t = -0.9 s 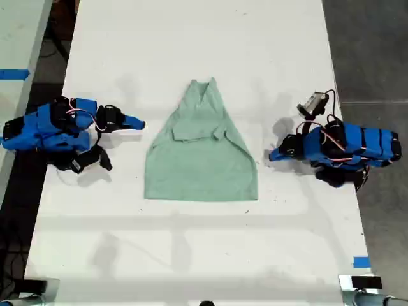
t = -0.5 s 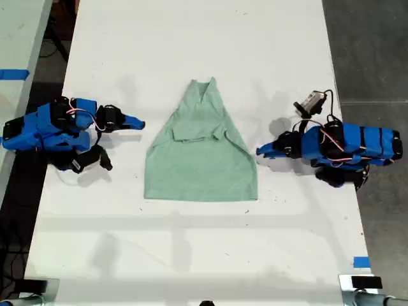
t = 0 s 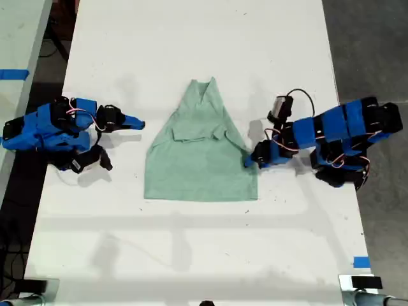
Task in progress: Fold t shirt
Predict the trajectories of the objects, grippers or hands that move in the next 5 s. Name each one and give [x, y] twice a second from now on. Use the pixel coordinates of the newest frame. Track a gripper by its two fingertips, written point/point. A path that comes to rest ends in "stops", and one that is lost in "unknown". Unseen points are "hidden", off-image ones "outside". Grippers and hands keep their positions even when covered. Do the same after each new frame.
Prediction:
green t-shirt: [201, 152] [211, 157] [201, 154] stops
robot's right gripper: [261, 166]/[251, 163] [258, 166]/[257, 166] [216, 165]/[214, 165] [233, 159]/[232, 158] [268, 163]/[267, 163] [271, 162]/[270, 162] stops

